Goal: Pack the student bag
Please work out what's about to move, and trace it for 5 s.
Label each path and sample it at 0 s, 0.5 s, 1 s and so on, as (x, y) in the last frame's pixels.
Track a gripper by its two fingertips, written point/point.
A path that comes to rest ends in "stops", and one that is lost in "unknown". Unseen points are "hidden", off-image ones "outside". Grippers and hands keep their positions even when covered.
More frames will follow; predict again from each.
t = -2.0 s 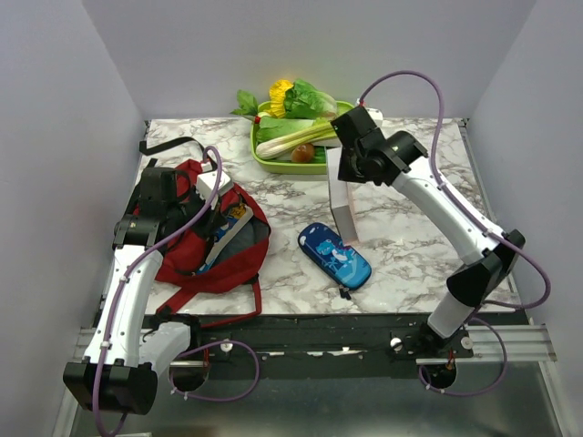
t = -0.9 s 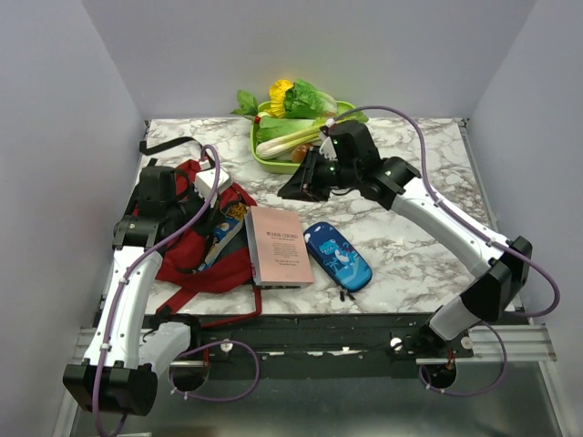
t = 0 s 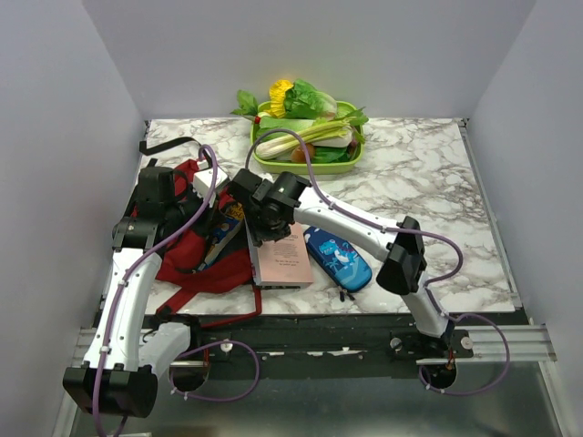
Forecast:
pink book with flower cover: (279, 247) (279, 247) (283, 246) (286, 245) (291, 244) (288, 243) (286, 241) (289, 229) (272, 214) (262, 234) (238, 239)
robot's right gripper: (260, 243)/(274, 239) (257, 246)/(272, 241) (256, 249)/(272, 245) (265, 247)/(269, 246) (279, 238)/(279, 238) (304, 230)/(304, 230) (308, 240)/(308, 240) (304, 219)/(304, 219) (297, 210)/(297, 210) (286, 222)/(286, 222) (261, 227)/(261, 227)

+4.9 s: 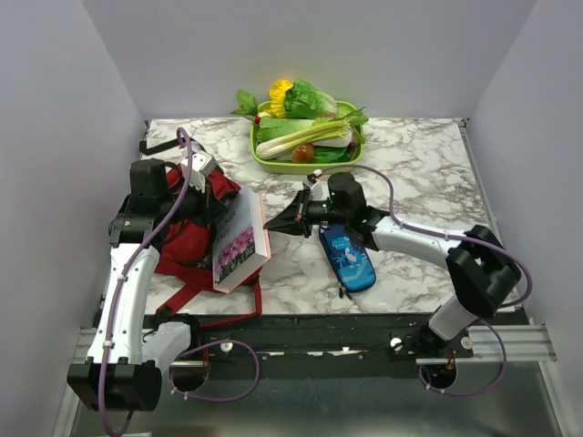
red backpack: (204, 232) (204, 232) (200, 233) (205, 242) (206, 244) stops
pink book with flower cover: (240, 239) (228, 237) (236, 233) (227, 267) (227, 262) (227, 258) (226, 256) (225, 256) (224, 256) (219, 256) (213, 256)
robot's right gripper: (266, 226)/(266, 226) (252, 219)/(252, 219) (245, 200)/(245, 200) (248, 252)/(248, 252) (226, 203)/(237, 209) (278, 221)/(278, 221) (256, 257)/(256, 257) (233, 264)/(233, 264) (232, 256)/(232, 256) (248, 269)/(248, 269) (218, 259)/(218, 259)

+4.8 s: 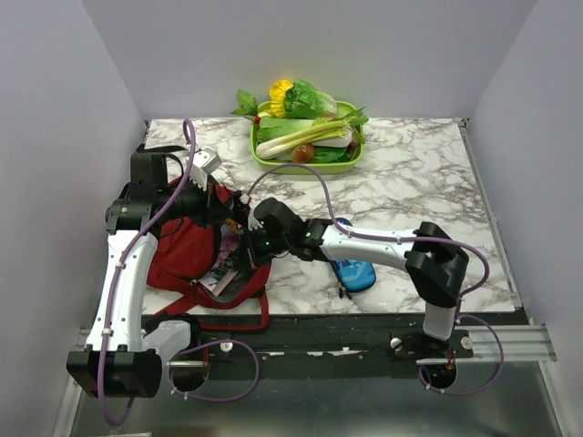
blue pencil case: (347, 256) (347, 256) (347, 256) (346, 257) (332, 268) (317, 275) (306, 276) (292, 265) (271, 237) (252, 232) (253, 240)
robot's right gripper: (235, 268)/(235, 268) (213, 251)/(218, 250) (314, 214)/(339, 218) (340, 239)/(366, 245) (330, 259)/(346, 270) (296, 262)/(308, 271) (289, 280)/(303, 281) (287, 238)/(288, 238) (269, 236)/(271, 236) (251, 228)/(254, 228) (251, 239)/(253, 238)

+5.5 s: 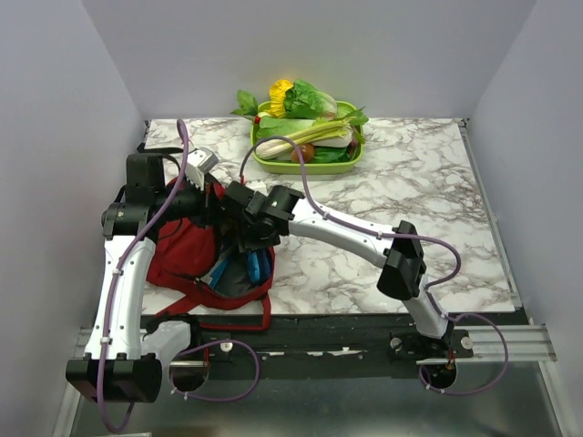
red backpack: (208, 246) (208, 246) (209, 246) (209, 246) (209, 246) (209, 246) (212, 246) (220, 245) (226, 248) (232, 235) (245, 227)
blue pencil case: (256, 243) (255, 242) (254, 241) (253, 241) (247, 245) (244, 247) (246, 248) (252, 249) (258, 249) (272, 234) (290, 223)
robot's left gripper: (233, 212)/(233, 212) (233, 208)/(233, 208) (233, 210)/(233, 210) (232, 211)/(232, 211) (232, 211)/(232, 211) (232, 211)/(232, 211) (233, 209)/(233, 209) (235, 210)/(235, 210) (253, 216)/(253, 216) (271, 216)/(271, 216) (274, 203)/(279, 209)
robot's right gripper: (245, 251)/(262, 247) (235, 263)/(256, 257) (269, 236)/(289, 232) (279, 242)/(297, 240) (257, 248)/(275, 245) (272, 246)/(274, 246) (275, 227)/(275, 227) (277, 235)/(277, 235) (291, 241)/(291, 241) (300, 199)/(300, 199) (308, 203)/(323, 204)

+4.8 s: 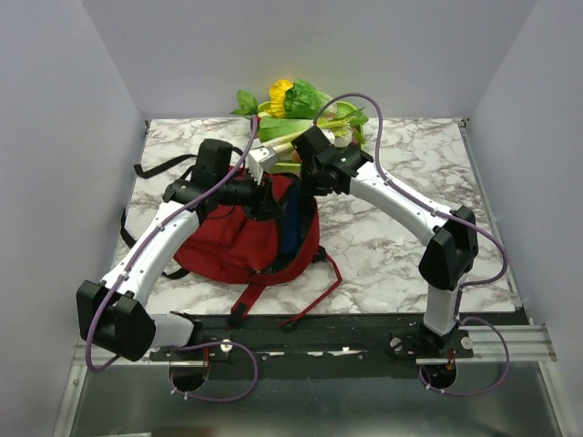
robot's left gripper: (280, 208)/(285, 213) (236, 190)/(245, 199) (212, 216)/(216, 223) (206, 214)/(216, 232) (203, 211)/(218, 236) (208, 218)/(220, 247) (244, 255)/(244, 288) (254, 247)/(255, 280) (262, 264)/(261, 279) (267, 268)/(267, 269) (263, 272)/(263, 272)
robot's right gripper: (302, 191)/(308, 192) (320, 206)/(335, 206) (265, 263)/(273, 252) (248, 278)/(254, 264) (248, 280)/(252, 270) (250, 273)/(250, 273) (257, 266)/(257, 266) (266, 266)/(266, 266) (269, 261)/(269, 261) (293, 248)/(293, 248) (321, 219)/(321, 219)

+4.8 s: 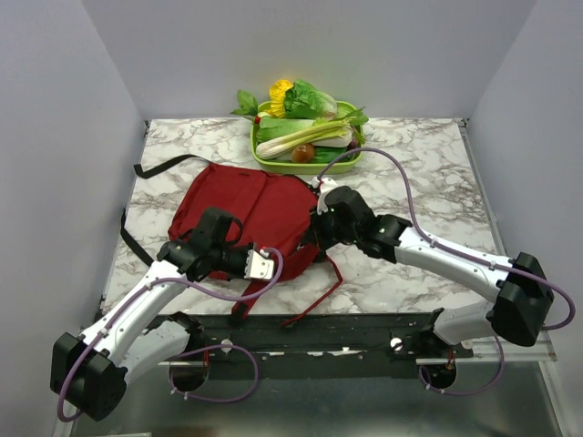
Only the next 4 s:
red backpack: (246, 224) (246, 223) (246, 223) (246, 224) (246, 224) (247, 226) (250, 232) stops
robot's left gripper: (265, 270)/(265, 270) (261, 273)/(261, 273) (284, 217)/(294, 241) (312, 218)/(330, 239) (303, 212)/(317, 227) (312, 232)/(312, 232) (312, 254)/(312, 254) (309, 253)/(311, 264) (271, 180)/(292, 203)
robot's right gripper: (307, 235)/(307, 235) (321, 197)/(321, 197) (314, 200)/(314, 200) (318, 201)/(318, 201) (318, 201)/(318, 201) (319, 202)/(319, 202) (311, 182)/(311, 182) (299, 181)/(310, 178) (326, 184)/(352, 176)

